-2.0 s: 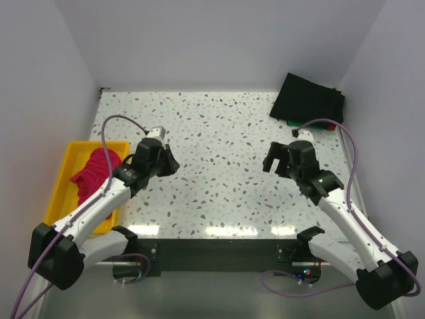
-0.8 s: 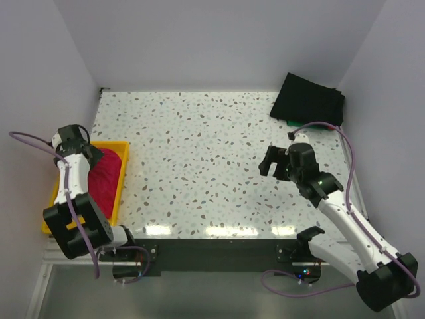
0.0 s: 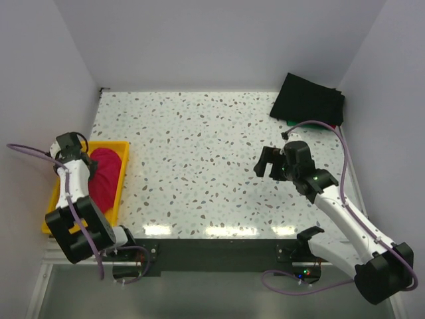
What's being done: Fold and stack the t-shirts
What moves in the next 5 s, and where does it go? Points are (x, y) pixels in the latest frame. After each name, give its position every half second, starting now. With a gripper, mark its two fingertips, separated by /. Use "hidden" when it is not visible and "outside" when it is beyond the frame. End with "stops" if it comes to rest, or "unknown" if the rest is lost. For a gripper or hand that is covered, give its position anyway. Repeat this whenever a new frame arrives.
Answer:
red t-shirt: (98, 179) (102, 143) (135, 122) (185, 155) (205, 170) (205, 171) (205, 171) (206, 171) (210, 171) (212, 173) (213, 174)
robot's left gripper: (92, 174)/(92, 174) (89, 110)/(89, 110) (133, 83)/(133, 83) (211, 133)/(211, 133) (223, 161)/(237, 160) (166, 161)/(176, 156) (158, 172)/(168, 167) (162, 173)/(162, 173) (160, 168)/(160, 168) (155, 169)/(165, 164) (164, 152)/(171, 148)
robot's right gripper: (255, 168)/(276, 170) (252, 166)/(272, 168) (251, 166)/(272, 167) (253, 166)/(273, 167) (252, 166)/(272, 167) (224, 169)/(243, 166) (205, 180)/(222, 173) (219, 175)/(220, 175) (262, 152)/(263, 152) (272, 184)/(276, 185) (270, 185)/(276, 185)

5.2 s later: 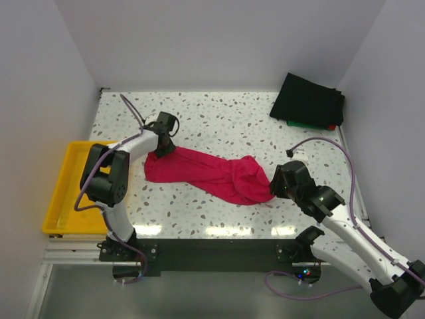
red t-shirt: (213, 174) (213, 174) (213, 174) (213, 174) (213, 174) (216, 174) (222, 163) (226, 115) (221, 109) (215, 136) (212, 141)
robot's left gripper: (163, 155)/(169, 151) (161, 153)/(166, 150) (164, 151)/(164, 151) (159, 155)/(159, 155) (159, 169)/(159, 169) (158, 167)/(158, 167) (139, 150)/(139, 150) (148, 51)/(148, 51) (137, 98)/(137, 98) (152, 180)/(153, 179) (148, 176)/(149, 174)
robot's right gripper: (270, 184)/(276, 185) (270, 184)/(276, 185) (268, 185)/(275, 185) (254, 170)/(266, 171) (226, 161)/(241, 159) (249, 165)/(249, 165) (287, 158)/(287, 158) (287, 67)/(287, 67) (291, 105)/(292, 105) (276, 173)/(288, 181) (272, 168)/(285, 175)

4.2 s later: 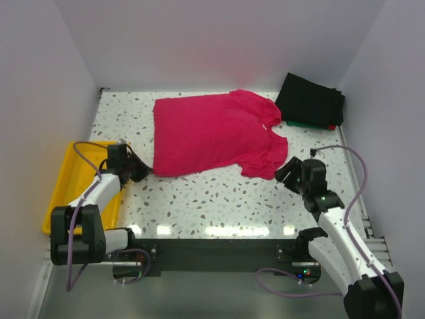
red t-shirt: (216, 133) (213, 138) (210, 143) (209, 146) (209, 146) (209, 146) (209, 146) (209, 146) (209, 146) (214, 148) (216, 151)
robot's left gripper: (153, 170)/(153, 170) (150, 178)/(151, 176) (147, 176)/(148, 174) (142, 184)/(146, 179) (147, 196)/(153, 190) (147, 196)/(153, 190) (151, 193)/(151, 193) (150, 193)/(150, 193) (150, 194)/(150, 194) (146, 182)/(146, 182) (137, 179)/(137, 179)
robot's right gripper: (276, 171)/(286, 177) (273, 170)/(286, 177) (268, 166)/(282, 172) (272, 171)/(273, 171) (278, 173)/(281, 174) (269, 173)/(276, 175) (267, 171)/(274, 172) (270, 171)/(274, 172) (271, 170)/(271, 170) (281, 176)/(281, 176) (280, 187)/(289, 189)

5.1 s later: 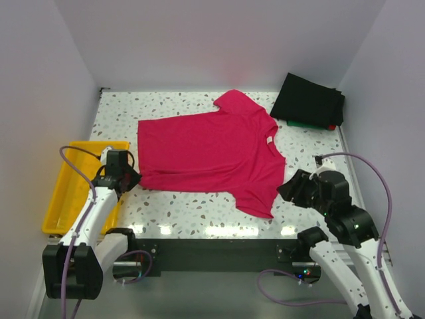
red t-shirt: (216, 152) (216, 152) (216, 152) (216, 152) (213, 153) (213, 151) (215, 147) (223, 151) (223, 153) (213, 118) (224, 129)
robot's left gripper: (138, 180)/(138, 180) (140, 181)/(140, 181) (141, 181)/(141, 181) (138, 187)/(138, 187) (129, 189)/(129, 189) (126, 182)/(126, 182) (126, 168)/(126, 168) (109, 136)/(109, 136) (103, 105)/(103, 105) (108, 51)/(108, 51) (134, 122)/(134, 122)
robot's right gripper: (278, 187)/(288, 190) (275, 178)/(284, 182) (278, 174)/(285, 179) (277, 176)/(277, 176) (273, 177)/(273, 177) (275, 171)/(275, 171) (282, 158)/(282, 158) (313, 133)/(313, 133) (332, 99)/(332, 99) (302, 40)/(302, 40) (302, 105)/(302, 105)

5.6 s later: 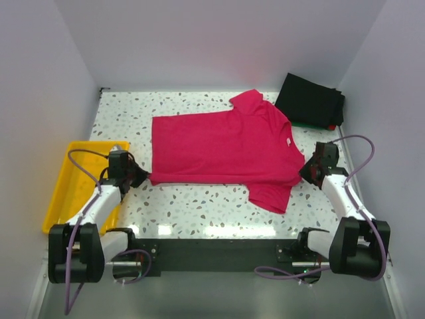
robot's left gripper: (148, 175)/(148, 175) (149, 185)/(149, 185) (150, 184)/(151, 184) (151, 185)/(151, 185) (151, 185)/(151, 185) (148, 186)/(148, 186) (146, 190)/(146, 190) (146, 194)/(150, 189) (147, 205)/(152, 199) (149, 207)/(154, 201) (154, 206)/(154, 205)
robot's right gripper: (302, 174)/(302, 174) (298, 173)/(308, 181) (286, 189)/(295, 197) (283, 206)/(291, 214) (282, 210)/(283, 211) (288, 190)/(288, 190) (293, 196)/(293, 196) (298, 193)/(298, 193) (298, 191)/(298, 191) (297, 188)/(297, 188) (296, 187)/(296, 187)

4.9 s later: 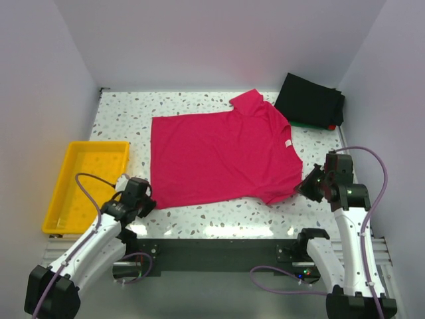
red t-shirt: (226, 154) (226, 154) (228, 147) (228, 145) (228, 143) (228, 141) stops
robot's left gripper: (153, 207)/(155, 204) (157, 193)/(157, 193) (160, 171)/(160, 171) (155, 169)/(155, 169) (154, 164)/(154, 164) (152, 161)/(152, 161) (152, 161)/(152, 161) (152, 160)/(152, 160) (146, 156)/(152, 148) (162, 172)/(166, 169) (164, 171)/(168, 168)
robot's right gripper: (296, 188)/(296, 188) (294, 177)/(294, 177) (290, 153)/(290, 153) (285, 145)/(285, 145) (287, 138)/(287, 138) (287, 131)/(287, 131) (286, 127)/(286, 127) (284, 127)/(284, 127) (280, 121)/(288, 126) (285, 151)/(293, 155) (290, 160)/(297, 164)

